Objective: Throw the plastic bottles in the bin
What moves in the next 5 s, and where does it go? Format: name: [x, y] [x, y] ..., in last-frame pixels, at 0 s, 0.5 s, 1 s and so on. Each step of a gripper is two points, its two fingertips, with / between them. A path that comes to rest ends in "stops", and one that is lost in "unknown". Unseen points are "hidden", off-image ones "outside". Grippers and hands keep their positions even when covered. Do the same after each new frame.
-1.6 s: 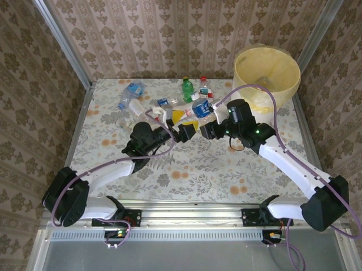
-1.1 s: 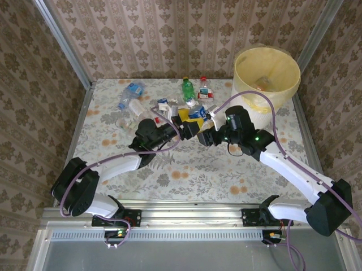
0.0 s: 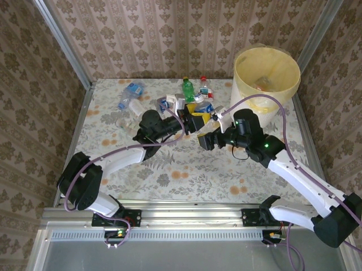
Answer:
large clear bottle with blue label and white cap: [205, 113] [196, 113] [187, 113] [181, 116] [164, 118] [162, 113] [187, 71] [229, 62] [243, 76] stops
white bin with yellow liner: [263, 86] [263, 86] [263, 86] [263, 86] [248, 81] [240, 78] stops
robot's left gripper: [204, 107]/[208, 114] [194, 104]/[200, 111] [184, 105]/[190, 112] [177, 107]/[184, 115] [158, 111]/[167, 118] [152, 110]/[162, 114] [177, 78]/[186, 83] [200, 46]/[211, 49] [138, 67]/[156, 73] [129, 112]/[150, 114] [120, 136]/[134, 125]
robot's right gripper: [198, 136]/[212, 125] [214, 131]/[231, 125] [273, 125]/[281, 129] [293, 108]/[299, 114] [272, 91]/[279, 96] [256, 100]/[263, 105] [254, 111]/[262, 114] [251, 113]/[260, 116] [241, 115]/[251, 118] [210, 128]/[224, 131] [198, 136]/[213, 133]

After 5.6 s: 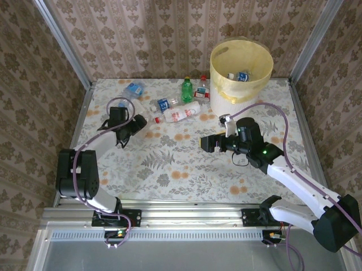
clear bottle with pale green label: [130, 126] [129, 125] [126, 122] [130, 115] [151, 113] [174, 120] [188, 124] [194, 126] [196, 126] [197, 126] [207, 113]
robot's left gripper: [130, 133]/[143, 122] [130, 135]/[141, 127] [130, 136]/[139, 130] [128, 132]/[137, 129] [150, 124]/[160, 128] [171, 129]/[179, 136] [182, 133]/[189, 141] [189, 135]/[195, 144] [190, 135]/[196, 144] [185, 130]/[198, 147] [165, 127]/[182, 141]
robot's right gripper: [200, 140]/[215, 136] [201, 141]/[216, 137] [201, 142]/[215, 137] [201, 142]/[215, 138] [200, 139]/[214, 133] [197, 137]/[208, 131] [193, 136]/[202, 130] [191, 136]/[201, 131] [193, 134]/[199, 131] [193, 134]/[199, 131] [198, 123]/[206, 120]

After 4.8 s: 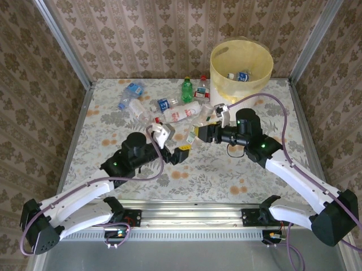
clear bottle with pale green label: [199, 124] [219, 96] [239, 69] [257, 43] [249, 54] [241, 64] [236, 72] [237, 74] stops
robot's left gripper: [175, 129]/[190, 145] [153, 125]/[172, 137] [138, 118]/[159, 127] [132, 117]/[153, 121] [130, 116]/[151, 119] [126, 117]/[147, 117] [126, 122]/[145, 117] [129, 123]/[148, 116] [132, 121]/[149, 113] [137, 120]/[152, 113] [140, 123]/[152, 116]
robot's right gripper: [196, 130]/[202, 127] [209, 106]/[219, 102] [234, 69]/[246, 67] [249, 46]/[265, 42] [253, 39]/[269, 37] [238, 48]/[259, 49] [236, 54]/[256, 52] [222, 74]/[239, 68] [214, 90]/[230, 81] [213, 99]/[229, 88] [213, 104]/[229, 93]

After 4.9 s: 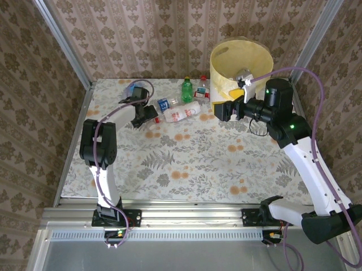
clear bottle with white label: [140, 112] [139, 113] [137, 113] [136, 116] [133, 112] [137, 103] [147, 101] [160, 101] [176, 103] [188, 104] [197, 106]
robot's left gripper: [140, 122]/[153, 115] [140, 123]/[150, 118] [140, 125]/[149, 120] [141, 132]/[150, 128] [138, 128]/[148, 126] [136, 118]/[147, 119] [145, 115]/[156, 119] [156, 116]/[166, 121] [169, 116]/[179, 123] [180, 118]/[189, 126] [190, 118]/[198, 127]
robot's right gripper: [213, 104]/[229, 93] [214, 105]/[230, 94] [214, 104]/[230, 94] [214, 104]/[231, 94] [214, 104]/[231, 94] [214, 105]/[231, 95] [215, 106]/[232, 96] [215, 106]/[232, 97] [213, 107]/[228, 98] [207, 104]/[219, 99] [200, 106]/[211, 102]

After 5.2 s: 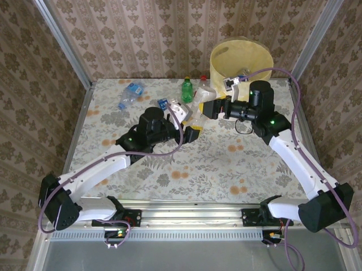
clear bottle with white label: [201, 107] [203, 108] [204, 108] [207, 108] [217, 102] [226, 91] [239, 75] [251, 65] [253, 59] [252, 58] [248, 76]
robot's left gripper: [193, 119]/[201, 128] [196, 120]/[203, 129] [196, 120]/[204, 129] [193, 115]/[207, 131] [185, 113]/[200, 128] [179, 112]/[196, 126] [173, 110]/[191, 123] [172, 110]/[190, 123] [171, 111]/[189, 124] [168, 110]/[187, 122] [164, 109]/[183, 121]
robot's right gripper: [199, 105]/[210, 102] [200, 105]/[208, 103] [201, 105]/[207, 103] [202, 106]/[209, 104] [210, 101]/[219, 97] [221, 90]/[232, 84] [232, 76]/[246, 68] [242, 68]/[259, 59] [250, 63]/[268, 54] [249, 47]/[265, 43] [244, 45]/[267, 45]

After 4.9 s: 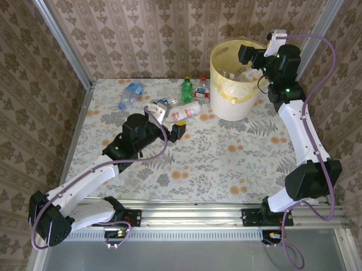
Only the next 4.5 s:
robot's left gripper: [165, 110]/[184, 121] [164, 110]/[183, 122] [162, 113]/[181, 124] [161, 114]/[179, 127] [166, 120]/[181, 134] [169, 116]/[181, 127] [169, 110]/[180, 121] [170, 111]/[180, 122] [171, 112]/[180, 122] [173, 115]/[179, 121]
robot's right gripper: [245, 44]/[268, 45] [245, 45]/[268, 45] [243, 50]/[265, 48] [246, 65]/[266, 63] [246, 100]/[261, 99] [242, 109]/[256, 110] [239, 113]/[254, 115] [241, 117]/[256, 119] stops

